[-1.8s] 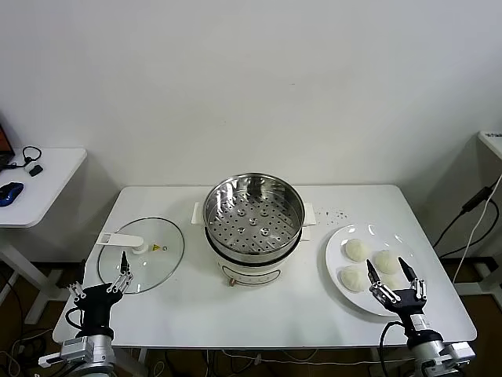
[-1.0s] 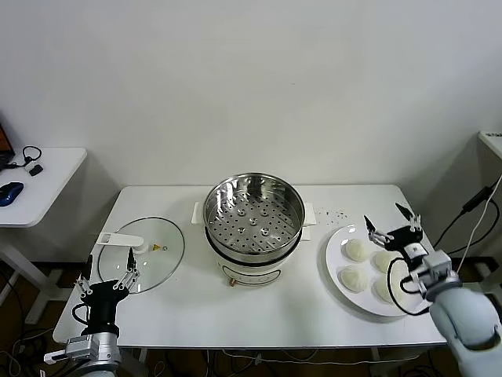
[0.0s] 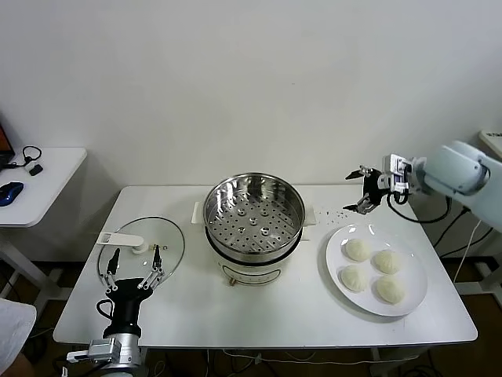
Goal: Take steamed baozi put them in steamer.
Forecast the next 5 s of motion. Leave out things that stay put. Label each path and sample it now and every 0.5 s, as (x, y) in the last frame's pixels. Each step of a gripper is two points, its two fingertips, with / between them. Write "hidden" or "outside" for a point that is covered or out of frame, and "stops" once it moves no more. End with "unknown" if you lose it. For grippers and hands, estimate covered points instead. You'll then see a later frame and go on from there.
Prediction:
white baozi: (357, 250) (357, 250) (357, 250) (357, 250) (357, 250) (357, 250) (357, 250) (358, 248) (358, 243) (349, 220) (323, 179)
robot's left gripper: (119, 249)/(157, 246) (127, 248)/(165, 246) (128, 248)/(166, 246) (127, 251)/(164, 249) (127, 252)/(164, 250) (125, 252)/(162, 250) (124, 252)/(161, 250) (124, 252)/(161, 250) (125, 252)/(162, 250) (126, 249)/(163, 248) (130, 250)/(167, 249)
robot's right gripper: (351, 180)/(351, 210) (386, 213)/(393, 242) (379, 228)/(387, 255) (363, 233)/(370, 259) (354, 236)/(360, 261) (355, 235)/(361, 259) (356, 237)/(361, 260) (357, 238)/(362, 257) (357, 231)/(362, 251) (343, 197)/(352, 219) (308, 163)/(324, 184)

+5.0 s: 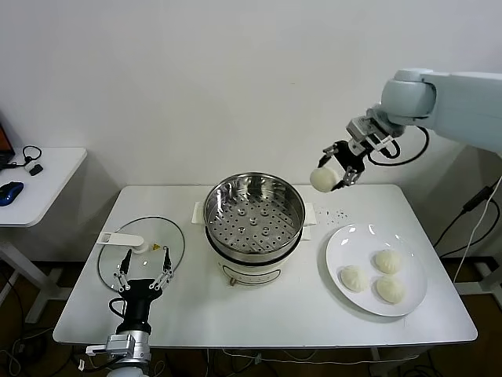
white baozi: (323, 179) (294, 178) (268, 180) (253, 190) (250, 194) (249, 199) stops
robot's left gripper: (130, 250)/(167, 249) (133, 249)/(169, 248) (130, 249)/(166, 248) (129, 250)/(165, 248) (130, 250)/(166, 248) (131, 250)/(166, 249) (132, 250)/(167, 248) (138, 250)/(173, 249) (142, 251)/(177, 251) stops
robot's right gripper: (308, 163)/(324, 184) (274, 165)/(298, 177) (251, 176)/(274, 181) (240, 187)/(262, 191) (239, 190)/(261, 194) (236, 190)/(263, 195) (247, 185)/(275, 192) (282, 189)/(312, 203) (333, 194)/(360, 218) (355, 221)/(373, 251) (368, 238)/(379, 269)

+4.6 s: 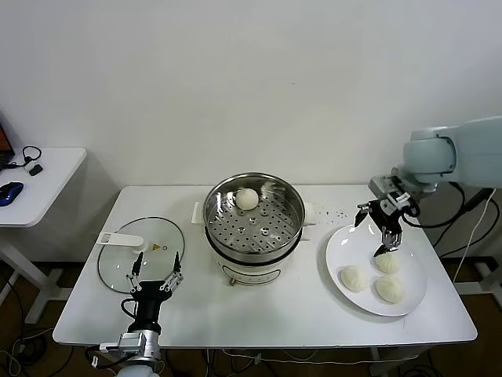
white baozi: (354, 278) (354, 278) (354, 278) (354, 278) (354, 278) (354, 278) (351, 276) (351, 255) (338, 215) (290, 194) (254, 197)
robot's left gripper: (142, 252)/(177, 252) (140, 254)/(174, 254) (136, 256)/(171, 255) (134, 256)/(169, 256) (134, 257)/(168, 256) (133, 257)/(168, 257) (132, 257)/(167, 256) (135, 254)/(170, 254) (140, 253)/(175, 254) (135, 253)/(170, 254) (133, 252)/(168, 253)
robot's right gripper: (358, 226)/(374, 257) (369, 241)/(379, 271) (363, 251)/(371, 281) (358, 257)/(364, 286) (353, 263)/(359, 291) (351, 262)/(357, 290) (350, 265)/(354, 284) (348, 244)/(354, 263) (333, 201)/(338, 221) (285, 180)/(288, 200) (250, 188)/(253, 206)

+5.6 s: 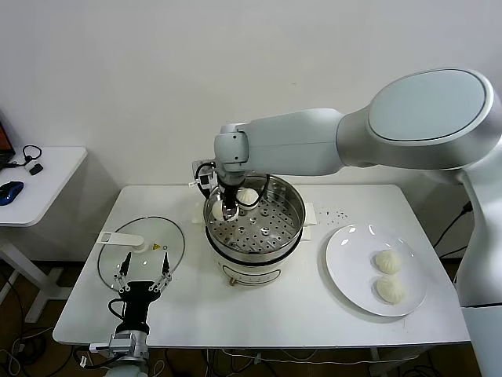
robot's left gripper: (131, 253)/(166, 253) (130, 253)/(165, 253) (130, 253)/(166, 253) (134, 253)/(169, 254) (135, 254)/(170, 255) (136, 256)/(171, 258) (135, 259)/(170, 261) stops
robot's right gripper: (221, 202)/(224, 220) (221, 205)/(225, 223) (224, 199)/(229, 225) (247, 194)/(253, 221) (292, 191)/(298, 219) (342, 210)/(352, 238) (374, 240)/(387, 268) (390, 256)/(403, 285) (393, 264)/(404, 294) (392, 270)/(404, 299) (388, 273)/(399, 302)

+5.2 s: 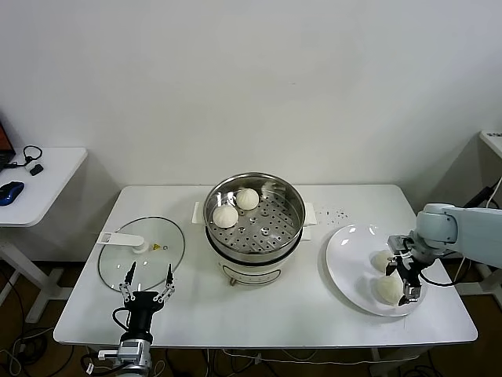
white baozi: (390, 289) (389, 288) (385, 275) (369, 240) (336, 196) (294, 196) (272, 212) (256, 231) (255, 239) stops
robot's right gripper: (388, 274)/(399, 303) (388, 278)/(396, 300) (383, 266)/(392, 287) (371, 226)/(382, 247) (329, 183)/(345, 203) (284, 181)/(306, 195) (257, 209)/(281, 217) (243, 225)/(267, 230) (242, 232)/(266, 236) (238, 229)/(270, 234) (264, 208)/(296, 218)

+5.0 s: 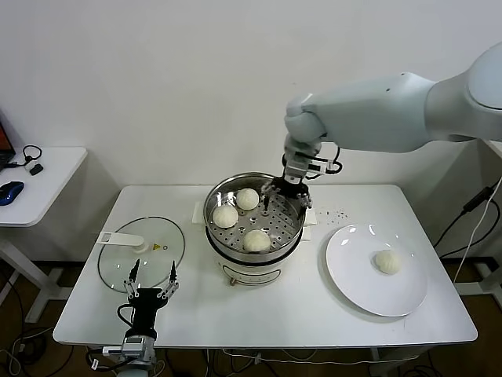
white baozi: (387, 262) (387, 262) (387, 262) (387, 262) (387, 262) (387, 262) (387, 262) (386, 253) (380, 219) (344, 196) (319, 185)
robot's left gripper: (139, 259)/(173, 261) (142, 259)/(176, 261) (142, 262)/(176, 264) (143, 263)/(176, 266) (140, 265)/(174, 267) (139, 266)/(172, 268) (139, 266)/(173, 268) (140, 264)/(174, 266) (147, 260)/(180, 263) (151, 257)/(184, 260) (147, 258)/(180, 260)
robot's right gripper: (264, 208)/(296, 218) (328, 190)/(353, 212) (383, 210)/(402, 237) (394, 230)/(410, 257) (388, 238)/(403, 264) (385, 246)/(399, 272) (383, 250)/(395, 274) (385, 249)/(393, 266) (378, 212)/(388, 230) (348, 186)/(356, 206) (304, 174)/(309, 194)

